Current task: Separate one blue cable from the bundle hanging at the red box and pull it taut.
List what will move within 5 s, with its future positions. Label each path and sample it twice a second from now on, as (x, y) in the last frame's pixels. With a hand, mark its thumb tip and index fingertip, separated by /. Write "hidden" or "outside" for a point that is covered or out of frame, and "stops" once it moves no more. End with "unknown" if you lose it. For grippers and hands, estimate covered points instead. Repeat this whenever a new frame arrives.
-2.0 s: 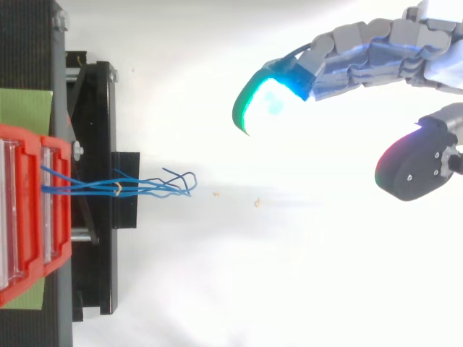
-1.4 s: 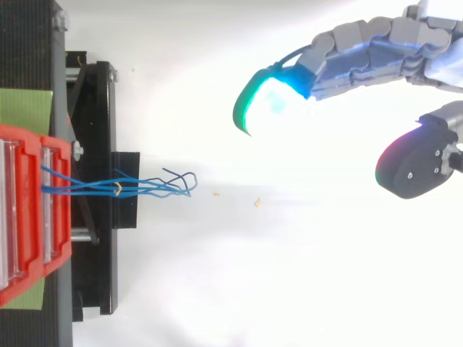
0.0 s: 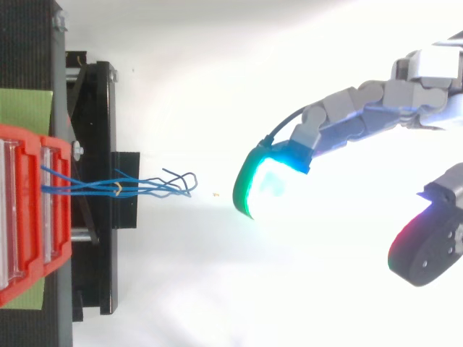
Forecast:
robot hand with glowing fingertips: (389, 265)/(258, 219) (353, 259)/(241, 204) (317, 252)/(225, 189) (281, 228)/(213, 169) (273, 206)/(213, 146) (251, 203)/(200, 146) (213, 213)/(169, 160) (171, 240)/(131, 193) (164, 239)/(132, 202) (162, 225)/(131, 197) (155, 222)/(125, 196)

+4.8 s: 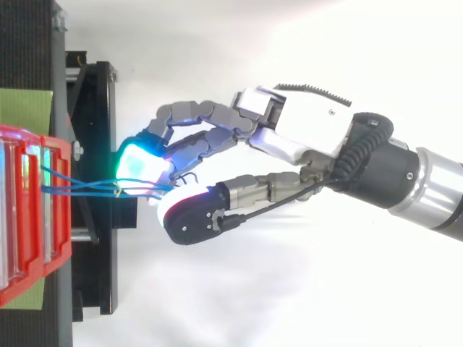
blue cable: (137, 184) (139, 184) (140, 199) (141, 204) (143, 203) (146, 207) (148, 211) (152, 214) (159, 210) (168, 197) (169, 191)
blue cable: (136, 189) (137, 192) (136, 209) (135, 220) (137, 220) (138, 226) (139, 232) (141, 237) (147, 236) (157, 226) (159, 219)
blue cable: (127, 195) (128, 201) (129, 215) (129, 226) (130, 228) (132, 232) (133, 235) (135, 238) (141, 234) (150, 221) (153, 212)
robot hand with glowing fingertips: (160, 218)/(128, 193) (147, 227)/(121, 202) (142, 241)/(119, 220) (138, 245)/(122, 233) (137, 241)/(130, 237) (139, 245)/(133, 240) (141, 248)/(136, 242) (143, 251)/(140, 243) (152, 252)/(150, 236) (181, 258)/(169, 217) (183, 241)/(173, 209)

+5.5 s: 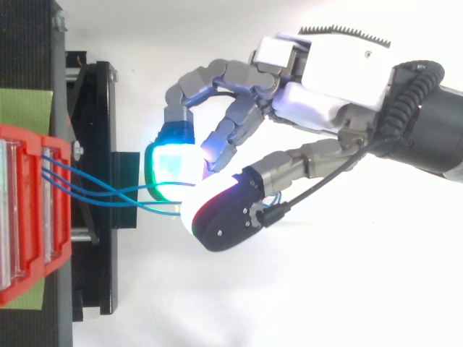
blue cable: (169, 184) (169, 186) (169, 190) (170, 190) (171, 189) (174, 188) (177, 187) (180, 186) (180, 189) (181, 193) (192, 198)
blue cable: (161, 213) (161, 212) (161, 215) (156, 211) (150, 205) (145, 201) (144, 200) (142, 200) (141, 200) (140, 200) (140, 196)
blue cable: (155, 203) (155, 204) (154, 208) (148, 208) (141, 208) (135, 207) (134, 207) (132, 207) (132, 208) (132, 208) (128, 217)
robot hand with glowing fingertips: (186, 224)/(177, 202) (176, 203)/(181, 204) (176, 206)/(184, 209) (179, 205)/(188, 208) (183, 203)/(192, 206) (188, 201)/(196, 204) (192, 198)/(201, 202) (197, 194)/(205, 200) (197, 195)/(205, 201) (197, 196)/(205, 201) (218, 200)/(227, 202)

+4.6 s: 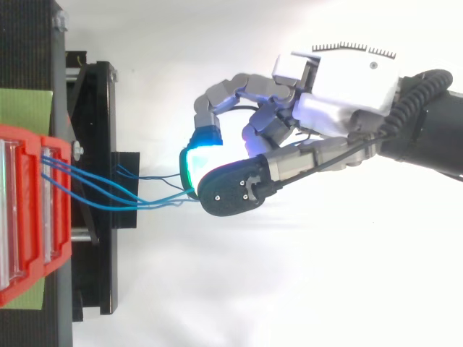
blue cable: (181, 194) (194, 199) (195, 205) (193, 209) (191, 208) (190, 202) (189, 197) (188, 199) (187, 202) stops
blue cable: (132, 208) (127, 219) (126, 220) (126, 220) (126, 219) stops
robot hand with glowing fingertips: (197, 196)/(205, 201) (223, 201)/(233, 202) (223, 201)/(233, 203) (219, 200)/(230, 203) (216, 193)/(227, 205) (216, 199)/(229, 206) (215, 204)/(230, 208) (213, 206)/(228, 213) (211, 207)/(226, 218) (209, 208)/(227, 219) (207, 209)/(228, 220)

